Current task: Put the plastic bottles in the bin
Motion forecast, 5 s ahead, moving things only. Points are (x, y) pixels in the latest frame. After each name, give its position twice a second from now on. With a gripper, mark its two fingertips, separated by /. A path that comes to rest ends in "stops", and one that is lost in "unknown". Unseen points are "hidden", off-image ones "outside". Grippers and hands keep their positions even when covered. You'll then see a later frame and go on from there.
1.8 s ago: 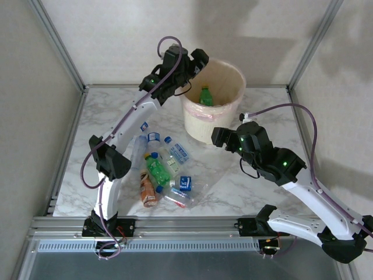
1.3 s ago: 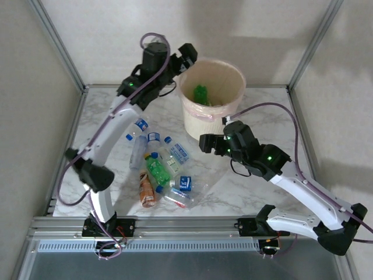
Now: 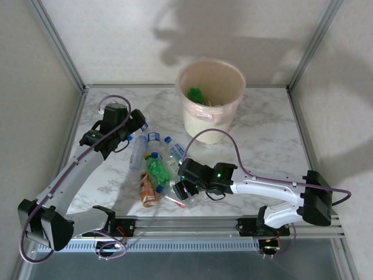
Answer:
blue-label bottle with white cap: (189, 184) (188, 182) (187, 181) (186, 179) (185, 176) (184, 176) (184, 175) (183, 165) (186, 120) (212, 69) (221, 93)
clear bottle with pink and purple label: (138, 152) (137, 152) (135, 151) (133, 151) (131, 151) (128, 149) stops
green bottle with yellow cap: (157, 170) (156, 168) (155, 167) (154, 165) (153, 164) stops
clear bottle with white and green label: (170, 163) (170, 161) (169, 158) (168, 156) (167, 154) (167, 153) (167, 152) stops
right gripper: (180, 197)/(175, 185) (182, 193)/(177, 180) (184, 189)/(178, 175) (184, 186)/(180, 171) (180, 186)/(182, 169) (179, 186)/(184, 168) (179, 184)/(186, 168) (178, 174)/(186, 159) (179, 132)/(191, 120) (202, 77)/(216, 72) (209, 87)/(212, 73)

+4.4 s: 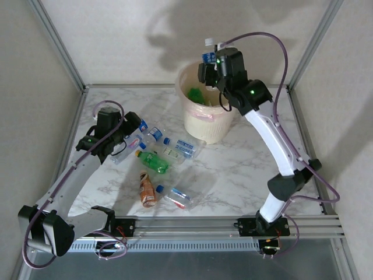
blue-label bottle with white cap: (210, 64) (220, 89) (222, 94) stops
blue-label bottle with blue cap: (139, 127) (139, 127) (139, 127) (139, 127) (139, 127) (139, 127) (140, 125) (142, 124) (143, 124) (144, 122) (143, 119)
left gripper: (129, 127)/(139, 118) (128, 127)/(139, 119) (127, 128)/(137, 120) (126, 129)/(136, 122) (129, 127)/(141, 122) (132, 122)/(148, 120) (134, 119)/(151, 118) (136, 122)/(153, 122) (138, 125)/(153, 125) (138, 124)/(151, 125) (136, 121)/(150, 123)
right gripper: (200, 75)/(217, 72) (208, 85)/(213, 73) (188, 117)/(187, 102) (179, 145)/(176, 130) (177, 154)/(175, 139) (175, 156)/(173, 140) (172, 157)/(171, 142) stops

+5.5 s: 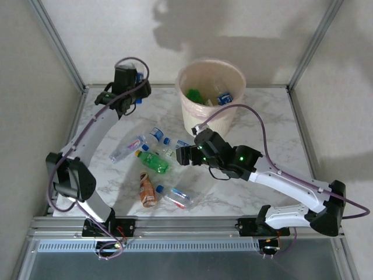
blue-label bottle with blue cap: (139, 83) (180, 74) (205, 95) (207, 103) stops
clear bottle with red and blue label: (176, 197) (176, 197) (176, 197) (176, 197) (176, 197) (175, 194) (174, 191) (182, 169) (206, 120) (229, 71) (224, 95)
left gripper: (133, 89)/(149, 89) (174, 83)/(189, 81) (190, 80)/(210, 74) (154, 77)/(170, 66) (139, 107)/(153, 95) (136, 116)/(149, 104) (134, 117)/(146, 107) (133, 121)/(145, 110) (134, 126)/(147, 116) (135, 132)/(148, 123) (138, 150)/(150, 142)
right gripper: (179, 164)/(177, 149) (188, 173)/(187, 158) (192, 176)/(191, 162) (180, 196)/(175, 183) (168, 204)/(173, 187) (166, 201)/(174, 185) (165, 197)/(175, 183) (174, 174)/(186, 163) (197, 123)/(210, 116) (220, 72)/(234, 68) (213, 78)/(220, 65)

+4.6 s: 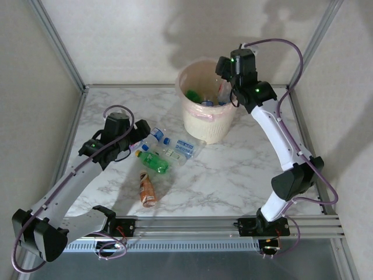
brown coffee bottle: (147, 190) (147, 190) (147, 190) (148, 190) (149, 190) (149, 190) (164, 147) (179, 103) (191, 69) (203, 89) (207, 98)
left gripper: (135, 135)/(148, 126) (139, 153)/(151, 146) (143, 179)/(159, 174) (143, 183)/(159, 179) (143, 187)/(158, 184) (143, 191)/(158, 190) (159, 152)/(174, 149) (175, 113)/(189, 108) (188, 80)/(202, 74) (191, 77)/(207, 68) (164, 82)/(178, 72)
right gripper: (217, 71)/(235, 68) (212, 80)/(216, 65) (189, 121)/(189, 106) (193, 125)/(194, 110) (198, 129)/(198, 114) (202, 134)/(202, 118) (213, 134)/(215, 119) (224, 135)/(227, 119) (231, 136)/(236, 121) (229, 137)/(233, 122) (224, 137)/(227, 122)

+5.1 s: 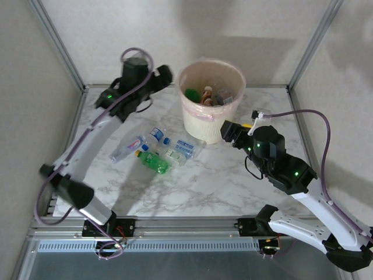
clear bottle with pink and purple label: (128, 148) (128, 148) (128, 148) (130, 149) (125, 149) (127, 147) (126, 143) (131, 126) (156, 112) (162, 109) (167, 106)
left gripper: (157, 83)/(170, 73) (125, 127)/(139, 120) (126, 143)/(142, 139) (128, 142)/(146, 143) (114, 146)/(141, 142) (115, 145)/(138, 139) (116, 141)/(135, 134) (123, 121)/(139, 114) (150, 106)/(163, 98) (156, 101)/(168, 93) (161, 96)/(174, 87)
right gripper: (223, 137)/(226, 122) (213, 138)/(215, 123) (210, 138)/(212, 122) (211, 137)/(213, 121) (212, 138)/(214, 122) (212, 138)/(214, 122) (207, 139)/(209, 123) (196, 139)/(197, 124) (171, 138)/(169, 123) (167, 135)/(165, 120) (163, 132)/(161, 117)

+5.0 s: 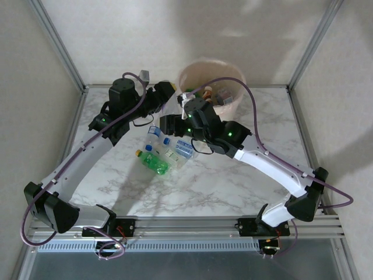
clear bottle with pink and purple label: (167, 106) (175, 100) (201, 80) (200, 88) (200, 83) stops
left gripper: (161, 96)/(174, 87) (157, 83)/(173, 77) (145, 79)/(161, 72) (135, 98)/(149, 91) (129, 111)/(140, 104) (126, 123)/(138, 117) (122, 128)/(133, 122) (118, 129)/(129, 124) stops
right gripper: (163, 132)/(161, 117) (170, 125)/(169, 111) (192, 105)/(194, 90) (205, 90)/(207, 76) (196, 92)/(198, 75) (168, 135)/(165, 120) (155, 161)/(150, 148) (147, 168)/(153, 154) (143, 171)/(154, 157) (141, 173)/(154, 159) (139, 174)/(153, 160)

